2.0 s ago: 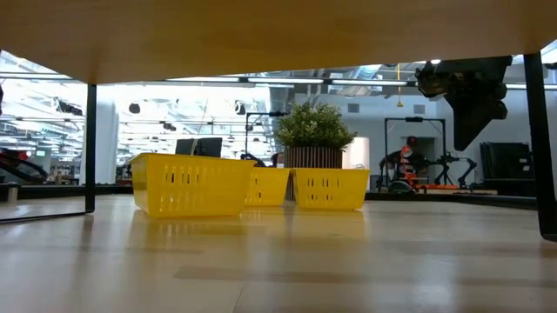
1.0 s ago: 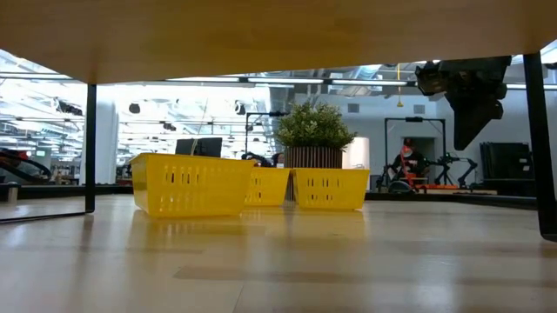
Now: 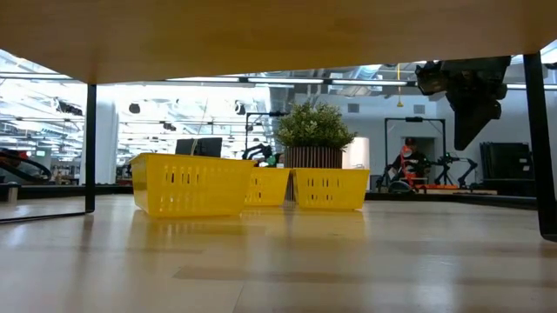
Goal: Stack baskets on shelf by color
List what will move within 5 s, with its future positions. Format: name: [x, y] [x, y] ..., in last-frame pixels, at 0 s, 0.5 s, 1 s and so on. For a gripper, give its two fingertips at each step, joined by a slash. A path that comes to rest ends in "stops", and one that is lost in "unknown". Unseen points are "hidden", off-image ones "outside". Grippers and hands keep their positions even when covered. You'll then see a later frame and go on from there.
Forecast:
yellow plastic basket: [191, 185] [191, 185] [191, 185] [191, 185] [191, 185] [191, 185] [191, 185] [187, 184] [183, 170] [209, 80] hidden
left gripper: outside outside outside outside [199, 84]/[211, 84] [190, 139]/[205, 136] [176, 176]/[187, 176] [170, 182]/[174, 183] [169, 151]/[173, 152] outside outside

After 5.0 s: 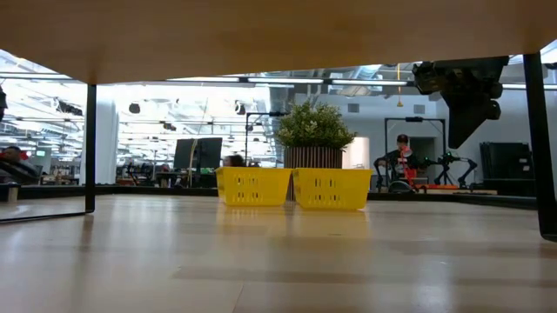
yellow plastic basket: [331, 189] [331, 189] [331, 189] [331, 189] [331, 189] [331, 189] [331, 189] [331, 189] [331, 189] [331, 189] [362, 189]
left gripper: outside outside outside outside outside outside [214, 141]/[237, 139] [226, 148]/[245, 149] [234, 153]/[246, 153] [232, 182]/[240, 183] [232, 182]/[237, 183]

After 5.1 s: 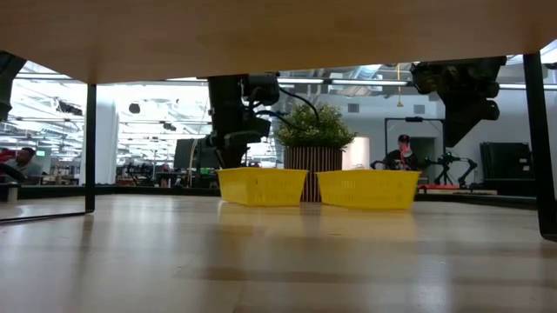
yellow plastic basket: [261, 187] [263, 136] [264, 85] [265, 54] hidden hidden hidden hidden hidden hidden hidden

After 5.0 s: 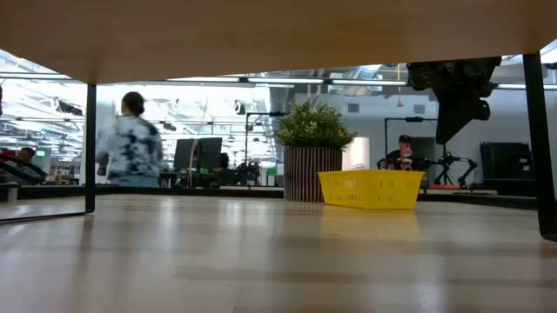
yellow plastic basket: [371, 189] [371, 189] [371, 189] [311, 188] [271, 187] [271, 187] [271, 187] [278, 179] [281, 149] hidden hidden
left gripper: outside outside outside outside outside [238, 144]/[248, 141] [235, 179]/[247, 179] [244, 169]/[248, 169] [256, 127]/[259, 127] outside outside
right gripper: [438, 143]/[443, 144] [435, 146]/[441, 147] [414, 171]/[419, 172] [349, 166]/[354, 167] [347, 131]/[352, 132] [398, 98]/[403, 99] [397, 104]/[402, 105] [403, 107]/[408, 108] [412, 110]/[417, 111] [419, 111]/[424, 112] [419, 112]/[425, 113]

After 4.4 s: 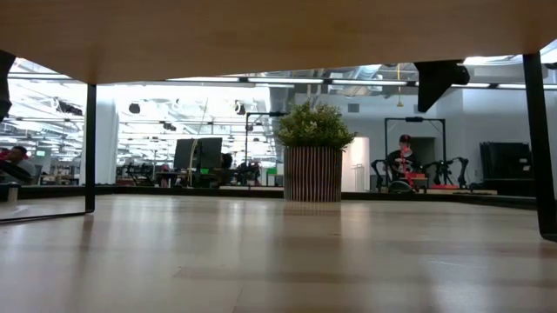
right gripper: [419, 111]/[424, 112] [419, 112]/[425, 112] [420, 112]/[425, 113] [420, 112]/[426, 113] [420, 112]/[426, 113] [418, 106]/[423, 107] [411, 92]/[416, 93] [404, 77]/[409, 78] [400, 69]/[405, 70] outside outside

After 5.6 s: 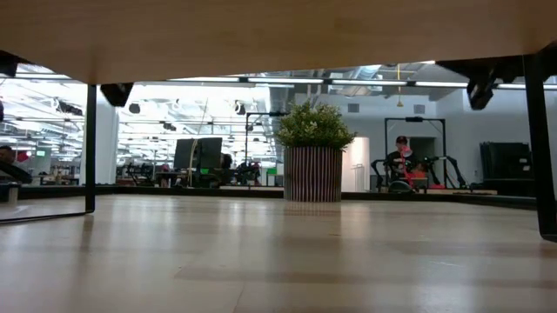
left gripper: [157, 52]/[158, 52] [150, 75]/[152, 75] [148, 80]/[150, 80] stops
right gripper: [434, 62]/[436, 63] [430, 82]/[431, 84] [426, 90]/[427, 93] stops

